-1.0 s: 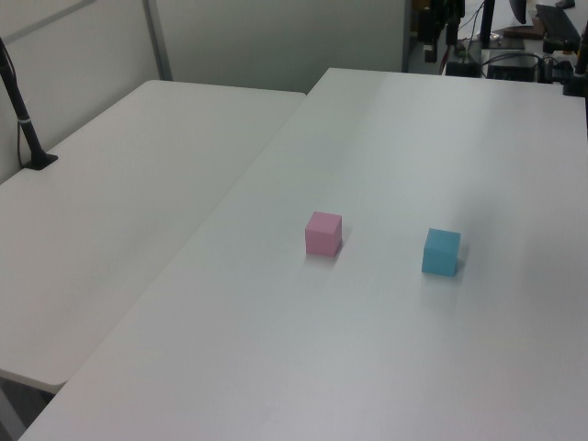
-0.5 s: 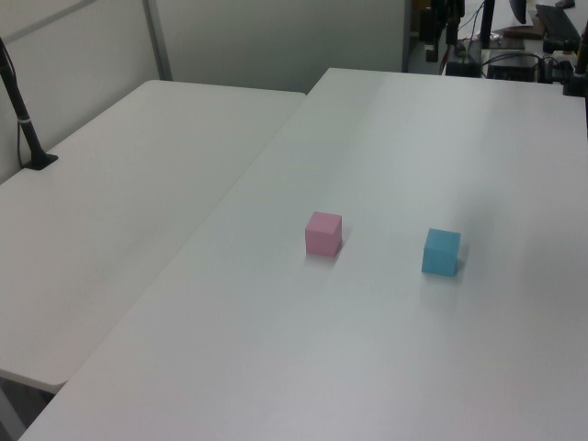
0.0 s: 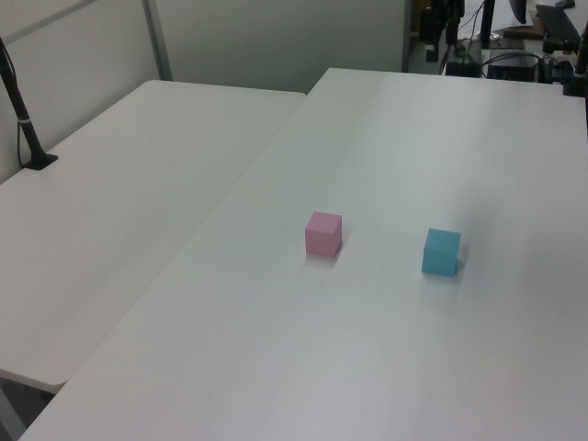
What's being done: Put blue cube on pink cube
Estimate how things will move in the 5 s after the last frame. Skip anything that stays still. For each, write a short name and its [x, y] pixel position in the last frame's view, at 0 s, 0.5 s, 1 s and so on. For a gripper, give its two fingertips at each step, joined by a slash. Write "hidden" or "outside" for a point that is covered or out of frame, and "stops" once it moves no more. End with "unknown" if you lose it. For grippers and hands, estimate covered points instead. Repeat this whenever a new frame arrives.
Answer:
blue cube: [441, 252] [441, 252] [441, 252] [441, 252] [441, 252] [441, 252] [441, 252] [435, 225] [443, 165] [392, 153] [338, 158]
gripper: [452, 47]/[434, 63] [452, 49]/[434, 66] [442, 77]/[429, 95] [450, 117]/[444, 141] [451, 186]/[446, 211] [458, 220]/[456, 248] [448, 243]/[445, 272] [440, 224]/[437, 243] [449, 163]/[446, 181] [401, 152]/[394, 167] [347, 156]/[336, 170]

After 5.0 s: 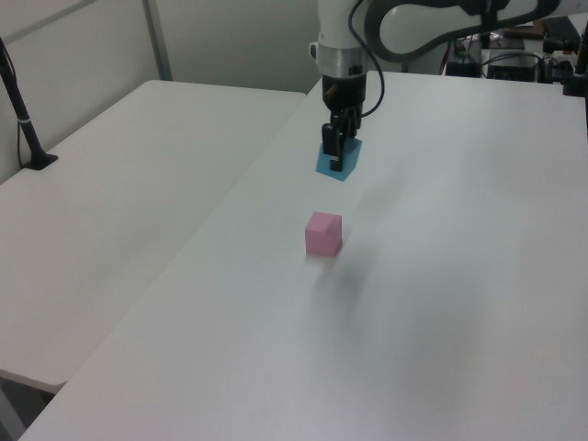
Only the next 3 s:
blue cube: [339, 158] [323, 173] [324, 203] [321, 211] stops
gripper: [348, 156]/[337, 170] [332, 170]/[320, 184] [335, 203]/[323, 218] [335, 206]/[320, 228] [337, 169]/[319, 191] [418, 76]/[398, 95] [438, 62]/[423, 78]

